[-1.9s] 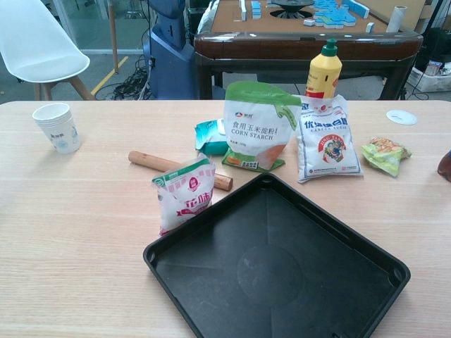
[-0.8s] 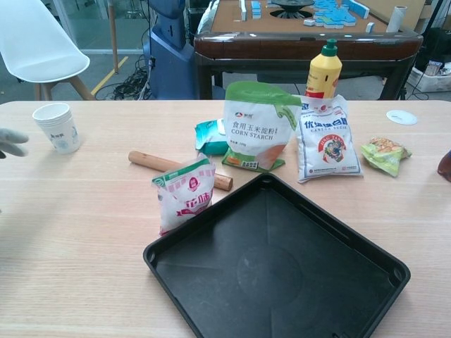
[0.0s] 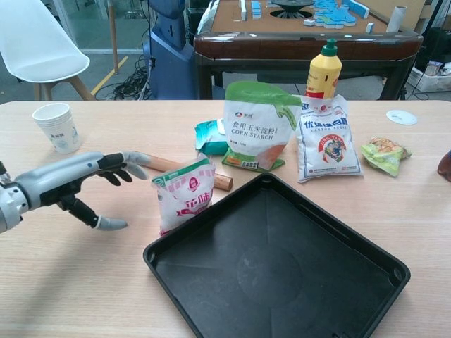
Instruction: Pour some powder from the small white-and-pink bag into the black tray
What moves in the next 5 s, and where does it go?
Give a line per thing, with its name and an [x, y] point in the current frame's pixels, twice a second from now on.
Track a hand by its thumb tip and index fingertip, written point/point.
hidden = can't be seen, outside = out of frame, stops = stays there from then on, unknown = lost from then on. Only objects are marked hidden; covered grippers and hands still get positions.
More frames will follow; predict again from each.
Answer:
small white-and-pink bag: [185, 195] [185, 195] [185, 195] [185, 195] [184, 195] [176, 193] [161, 168] [163, 168] [176, 206] [171, 225] [153, 218]
five-fingered robot hand: [127, 225]/[150, 159] [170, 220]/[190, 157] [192, 222]/[206, 160] [197, 220]/[205, 164] [200, 218]/[199, 168] [192, 211]/[190, 165] [173, 187]/[181, 146] [164, 171]/[183, 151] [173, 201]/[198, 182] [167, 220]/[198, 200] [151, 215]/[180, 199]

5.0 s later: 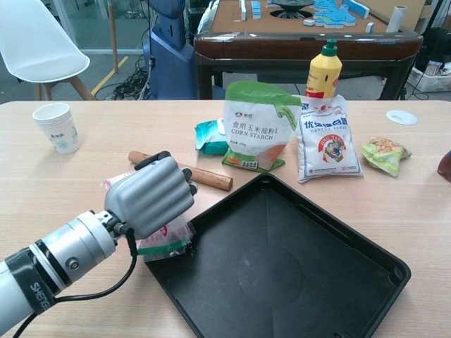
small white-and-pink bag: [153, 218] [167, 219] [173, 209] [164, 180] [161, 178] [166, 190] [176, 195] [183, 196] stops
five-fingered robot hand: [151, 215]/[180, 199] [164, 214]/[191, 195] [170, 212]/[194, 185] [170, 197]/[180, 163] [178, 196]/[173, 150] [183, 206]/[180, 159] [190, 207]/[198, 154] [196, 207]/[208, 152] [191, 205]/[206, 147] [180, 183]/[199, 120] [131, 138]/[146, 70]

